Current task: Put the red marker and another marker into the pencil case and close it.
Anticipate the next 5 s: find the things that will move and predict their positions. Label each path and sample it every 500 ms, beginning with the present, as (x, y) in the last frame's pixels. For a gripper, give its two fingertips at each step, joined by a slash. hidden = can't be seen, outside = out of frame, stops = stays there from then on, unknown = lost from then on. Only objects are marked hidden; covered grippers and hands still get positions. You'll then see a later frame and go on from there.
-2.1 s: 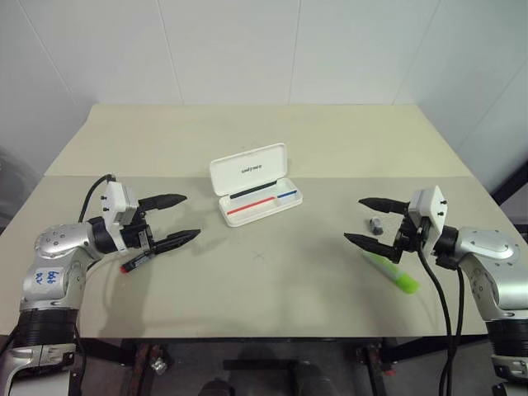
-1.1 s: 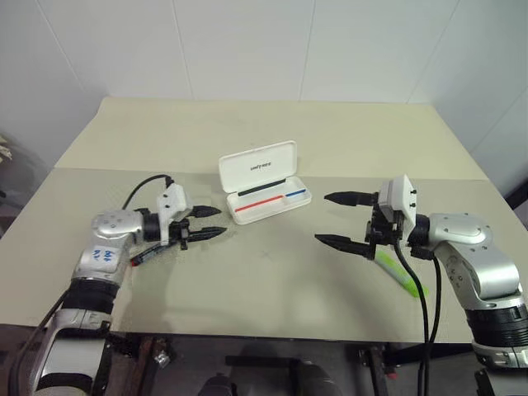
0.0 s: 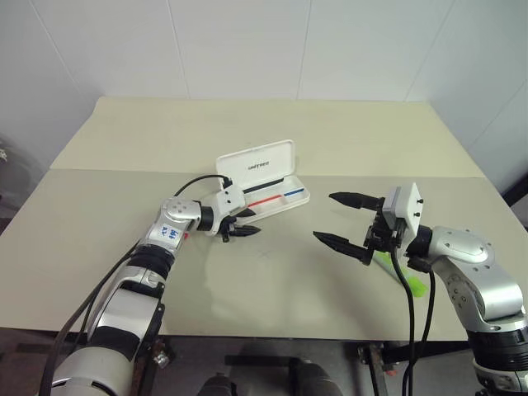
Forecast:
white pencil case: (263, 182) (266, 183) (275, 200) (283, 218) (290, 232) stops
black marker with red cap: (157, 249) (158, 251) (160, 252) (161, 254) (163, 256) (163, 256) (163, 256) (164, 256) (171, 255) (193, 250) (239, 245)
left gripper: (257, 214)/(262, 229) (256, 215)/(259, 221) (261, 232)/(264, 240) (267, 250)/(268, 260) (273, 262)/(274, 280) (228, 255)/(237, 275) (183, 248)/(200, 270) (151, 245)/(171, 265) (173, 252)/(179, 259) (195, 245)/(201, 254) (238, 240)/(242, 251)
right gripper: (328, 195)/(313, 232) (330, 191)/(314, 229) (332, 192)/(316, 229) (334, 193)/(317, 229) (334, 191)/(318, 227) (329, 200)/(319, 239) (323, 209)/(319, 250) (319, 216)/(320, 260) (320, 216)/(319, 259) (322, 215)/(320, 257) (332, 217)/(327, 258)

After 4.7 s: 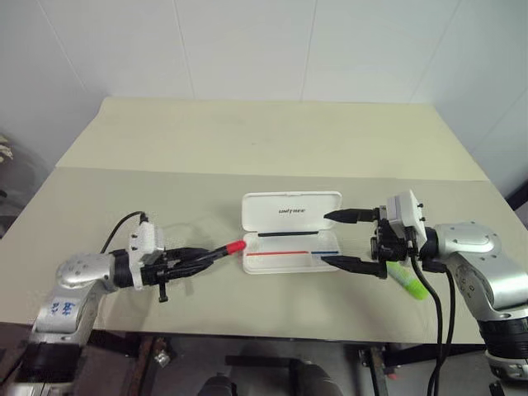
black marker with red cap: (206, 257) (261, 238) (273, 237) (280, 237) (280, 237) (279, 237) (278, 236) (276, 236) (277, 236) (274, 237) (272, 237)
green highlighter: (400, 273) (398, 272) (398, 272) (398, 272) (398, 272) (394, 269) (377, 255) (361, 241) (304, 245) (276, 254) (269, 260)
left gripper: (210, 251)/(214, 262) (257, 233)/(261, 243) (273, 229)/(277, 245) (286, 229)/(289, 257) (255, 228)/(256, 266) (215, 223)/(218, 263) (212, 222)/(213, 262) (208, 221)/(209, 261) (204, 232)/(204, 272) (206, 240)/(207, 282) (208, 241)/(210, 283)
right gripper: (323, 216)/(320, 257) (338, 218)/(331, 259) (343, 218)/(332, 260) (347, 216)/(333, 257) (375, 229)/(356, 258) (399, 246)/(379, 265) (380, 240)/(366, 257) (361, 234)/(354, 249) (302, 237)/(301, 254) (273, 246)/(275, 263) (265, 250)/(268, 267)

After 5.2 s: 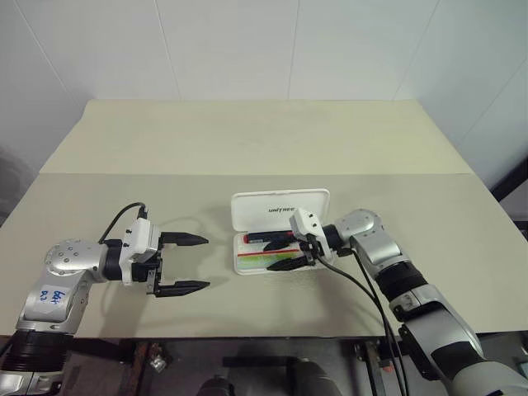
small gray-purple eraser: hidden hidden (384, 226) (381, 225) (384, 225) (374, 223) (352, 217) (329, 228) (322, 240) (318, 254) (320, 256)
left gripper: (209, 241)/(210, 283) (213, 240)/(214, 283) (226, 237)/(228, 278) (235, 225)/(238, 265) (236, 225)/(238, 265) (236, 224)/(238, 264) (235, 223)/(237, 264) (235, 225)/(237, 266) (235, 230)/(236, 272) stops
right gripper: (262, 250)/(266, 268) (266, 221)/(271, 259) (347, 196)/(332, 225) (381, 211)/(356, 221) (392, 210)/(363, 215) (380, 214)/(361, 218) (352, 210)/(341, 217) (323, 223)/(319, 234) (315, 235)/(313, 246) (307, 243)/(308, 261) (324, 225)/(323, 262)

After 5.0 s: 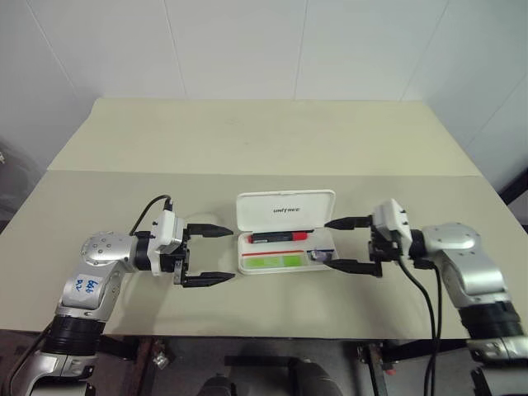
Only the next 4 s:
white pencil case: (287, 232) (287, 232) (289, 232) (293, 236) (293, 246) stops
left gripper: (233, 233)/(235, 275) (214, 224)/(218, 252) (214, 214)/(215, 218) (225, 199)/(226, 202) (251, 224)/(251, 227) (266, 243)/(266, 246) (277, 253)/(277, 256) (254, 226)/(255, 230) (233, 211)/(235, 224)
right gripper: (324, 225)/(323, 262) (364, 212)/(357, 250) (359, 213)/(351, 250) (356, 218)/(347, 254) (355, 223)/(345, 259) (363, 226)/(352, 263) (361, 228)/(347, 263) (356, 224)/(343, 258) (355, 219)/(344, 254)

